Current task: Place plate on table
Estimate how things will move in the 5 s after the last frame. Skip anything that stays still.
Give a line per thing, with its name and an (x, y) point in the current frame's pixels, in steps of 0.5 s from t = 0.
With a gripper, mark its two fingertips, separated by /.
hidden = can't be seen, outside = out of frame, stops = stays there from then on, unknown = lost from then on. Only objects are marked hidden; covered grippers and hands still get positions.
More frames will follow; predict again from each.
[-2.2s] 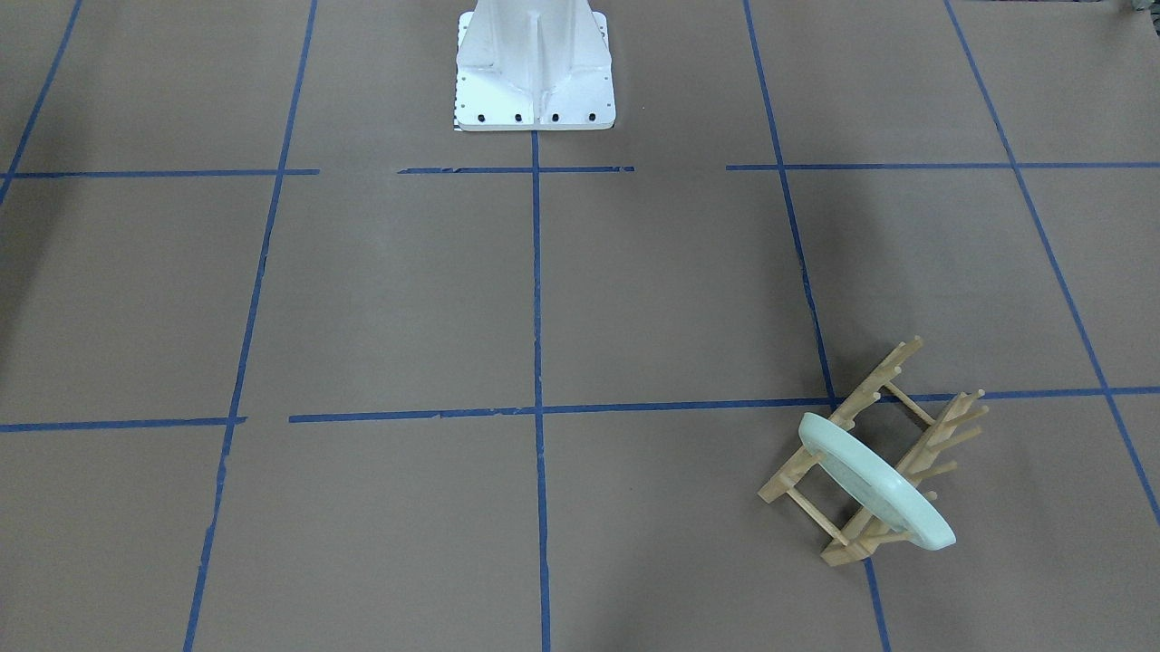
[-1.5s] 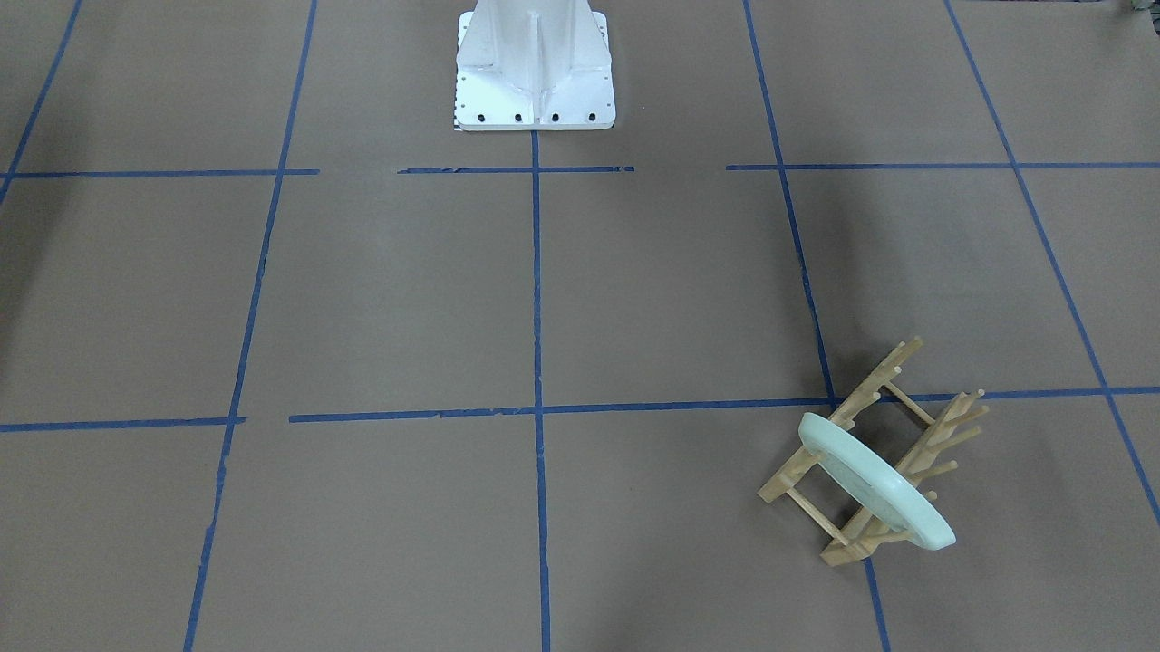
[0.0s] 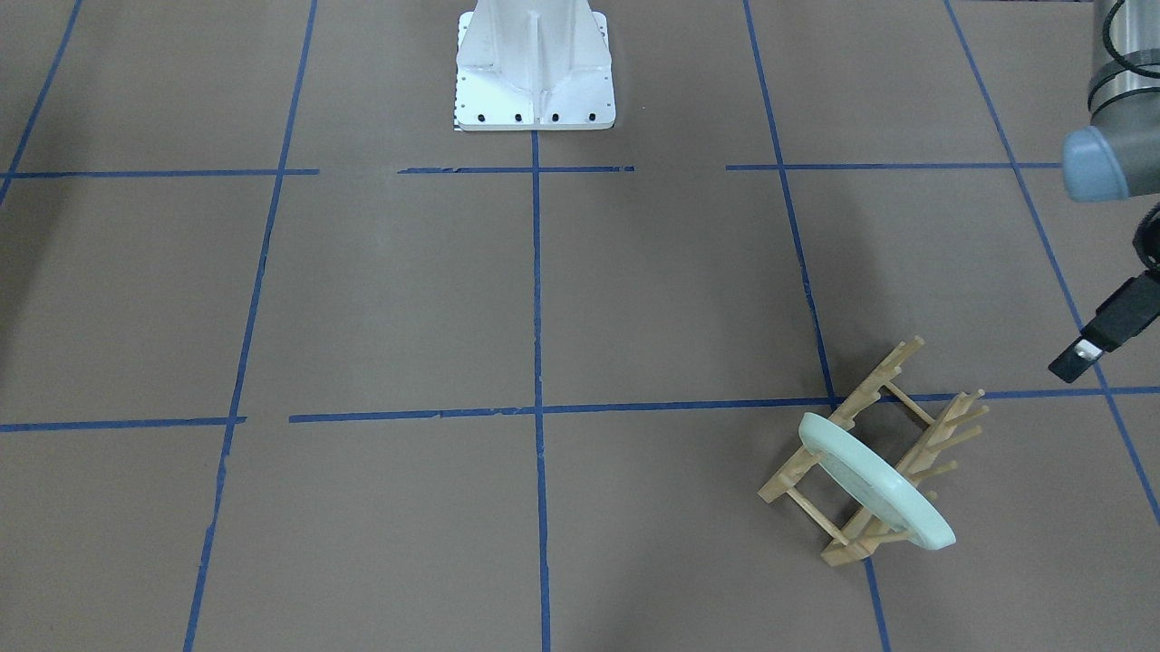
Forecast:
pale green plate: (875, 480) (875, 480) (875, 480) (875, 480) (875, 480) (881, 464) (890, 437) (844, 381) (770, 310) (695, 239) (676, 243)
robot's left gripper: (1069, 368)/(1056, 379) (957, 435)/(947, 448) (918, 449)/(905, 462) (903, 469)/(891, 481) (897, 480)/(887, 489) (892, 483)/(892, 483) (919, 443)/(920, 443) (791, 342)/(791, 342) (643, 271)/(642, 272) (633, 258)/(632, 259) (622, 272)/(620, 274)

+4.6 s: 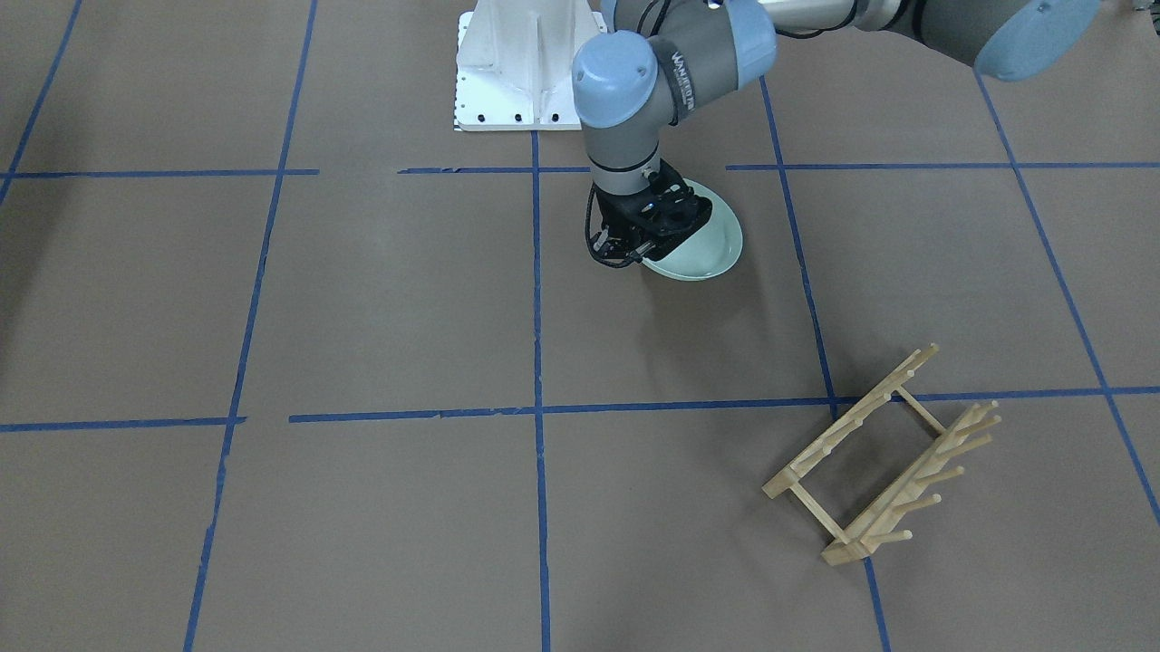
pale green plate: (687, 232) (675, 244) (667, 252) stops
robot's left gripper: (631, 260)/(630, 260) (622, 273)/(619, 275) (662, 271)/(609, 295) (859, 293)/(779, 310) outside/(1129, 293) outside outside outside outside stops

